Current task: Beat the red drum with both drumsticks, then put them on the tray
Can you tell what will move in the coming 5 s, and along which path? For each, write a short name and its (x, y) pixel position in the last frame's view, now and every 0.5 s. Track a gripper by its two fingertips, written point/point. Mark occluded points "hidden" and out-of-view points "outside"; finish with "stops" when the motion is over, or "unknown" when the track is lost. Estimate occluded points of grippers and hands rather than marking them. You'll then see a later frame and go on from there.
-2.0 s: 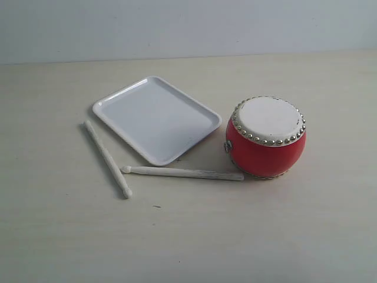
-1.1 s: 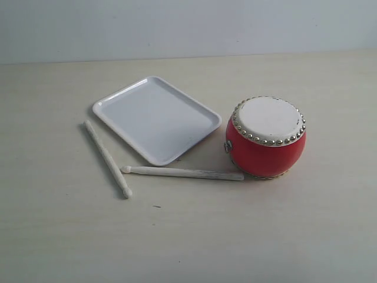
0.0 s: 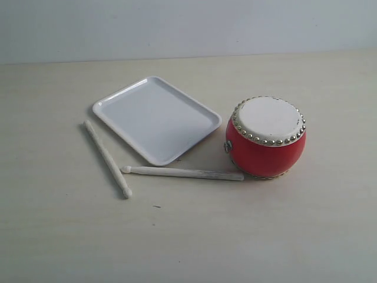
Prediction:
robot's right gripper: outside outside outside (163, 89)/(163, 89) (105, 141)/(113, 134) (103, 155)/(116, 144) (105, 164)/(118, 153) (103, 166)/(117, 154) (98, 169)/(117, 154) (103, 175)/(120, 161) (108, 171)/(115, 165)

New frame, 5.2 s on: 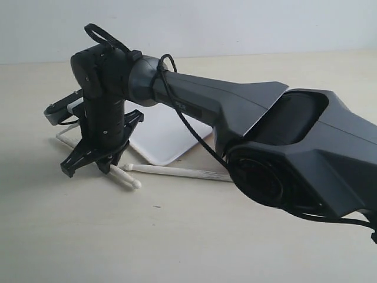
white drumstick: (98, 161) (71, 65) hidden hidden hidden hidden hidden (55, 90) (59, 93) (60, 95) (60, 97)
robot's left gripper: outside outside outside outside outside (15, 66)/(47, 84) (30, 74)/(78, 113) (38, 81)/(83, 123) (48, 96)/(83, 129) (52, 102)/(81, 129) (58, 112)/(84, 138)
robot's right gripper: (103, 171)/(110, 165) (87, 87)/(93, 79) (168, 58)/(165, 48) (104, 13)/(91, 6) outside outside (133, 7)/outside (100, 16)/(85, 6) (96, 39)/(80, 31) (94, 53)/(79, 44) (94, 54)/(79, 46)

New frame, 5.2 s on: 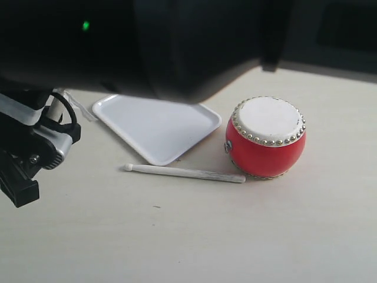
white drumstick: (59, 97) (60, 95) (58, 87) (48, 77) (39, 78) stops
white drumstick: (185, 173) (185, 173) (185, 173) (185, 173) (185, 173) (185, 173) (185, 173) (185, 173) (185, 173) (184, 167) (184, 160)
white rectangular tray: (157, 120) (157, 120) (157, 120) (157, 120) (157, 120) (157, 120) (157, 120) (157, 120) (157, 120) (158, 113) (159, 106)
red drum: (266, 137) (266, 137) (266, 137) (266, 137) (266, 137) (266, 137) (268, 137) (271, 135) (273, 134) stops
robot's left gripper: (61, 114)/(81, 135) (65, 121)/(74, 129) (57, 116)/(67, 123) (34, 119)/(45, 123) (29, 123)/(40, 126) stops
robot's right gripper: (94, 54)/(79, 46) (98, 58)/(83, 49) (109, 45)/(68, 5) outside (192, 79)/(200, 41) (198, 167)/(202, 140) (205, 170)/(211, 147) (206, 186)/(211, 164) (213, 186)/(218, 164) (214, 183)/(217, 172) (213, 174)/(215, 166)

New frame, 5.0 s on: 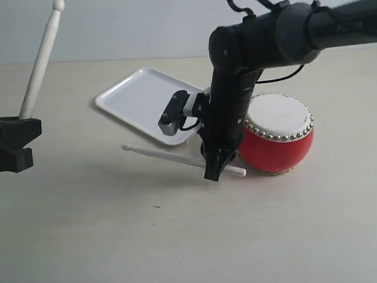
white drumstick: (37, 79) (51, 65) (31, 61) (160, 98) (204, 104) (211, 81) (219, 101) (223, 98) (219, 155) (227, 75) (219, 119)
white drumstick: (184, 160) (242, 40) (331, 29) (338, 126) (338, 129) (338, 135) (336, 151) (340, 149) (357, 87) (331, 179) (346, 136)
robot's left gripper: (27, 124)/(38, 127) (46, 108)/(57, 110) (50, 43)/(63, 49) (146, 121)/(156, 130) (180, 137)/(190, 145) (182, 103)/(192, 111) (193, 145)/(202, 153) (195, 106)/(206, 115) (194, 186)/(202, 194) (196, 120)/(206, 128) (191, 156)/(200, 165)
robot's right gripper: (213, 174)/(215, 166) (251, 71)/(258, 63) outside (363, 170)/(374, 166) (362, 188)/(372, 183) (354, 186)/(364, 181) (354, 173)/(365, 169) (357, 219)/(367, 215) (371, 159)/outside (344, 214)/(354, 210) (352, 180)/(362, 176)

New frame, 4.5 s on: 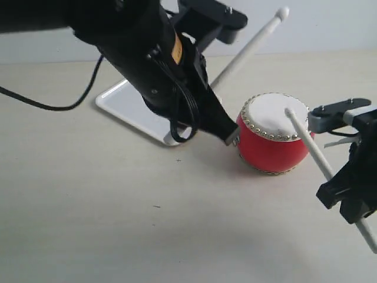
white drumstick: (227, 75) (219, 119) (224, 103) (211, 90) (186, 77) (122, 49) (118, 42) (139, 56) (156, 66) (168, 79) (172, 90)
white drumstick: (331, 179) (346, 136) (339, 166) (347, 147) (365, 96) (352, 27) (321, 12) (303, 14) stops
robot's left gripper: (196, 120)/(206, 128) (191, 156)/(200, 165) (192, 175)/(200, 184) (191, 111)/(202, 119) (158, 118)/(168, 128) (94, 87)/(104, 94) (94, 80)/(103, 85) (121, 80)/(127, 85) (123, 71)/(123, 79) (138, 68)/(135, 75) (149, 76)/(145, 82)
robot's right gripper: (344, 214)/(354, 210) (352, 180)/(362, 176) (354, 173)/(365, 169) (344, 220)/(354, 216) (353, 160)/(364, 155) (332, 44)/(344, 42) (303, 28)/(313, 25) (289, 37)/(297, 33) stops

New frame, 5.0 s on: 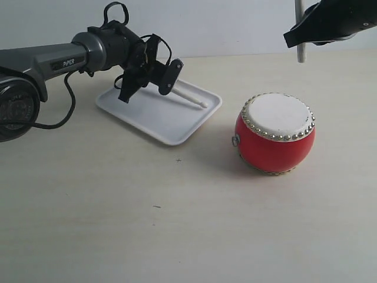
white drumstick: (300, 15) (300, 15) (298, 15) (278, 22) (257, 29) (240, 35) (231, 37) (222, 39) (218, 40) (217, 39) (207, 35)
robot's left gripper: (149, 75)/(146, 82) (151, 75)/(147, 83) (142, 61)/(138, 81) (110, 61)/(110, 61) (147, 50)/(147, 50) (158, 26)/(158, 26) (191, 30)/(196, 28) (212, 35)/(220, 34) (232, 42)/(234, 43) (231, 42)/(234, 43) (203, 42)/(205, 42)
robot's right gripper: (289, 37)/(297, 33) (289, 37)/(297, 33) (288, 37)/(296, 33) (285, 34)/(293, 31) (269, 38)/(277, 35) (224, 67)/(229, 65) (203, 78)/(207, 77) (207, 69)/(210, 69) (205, 69)/(208, 69) (204, 69)/(209, 69) (207, 71)/(218, 69)

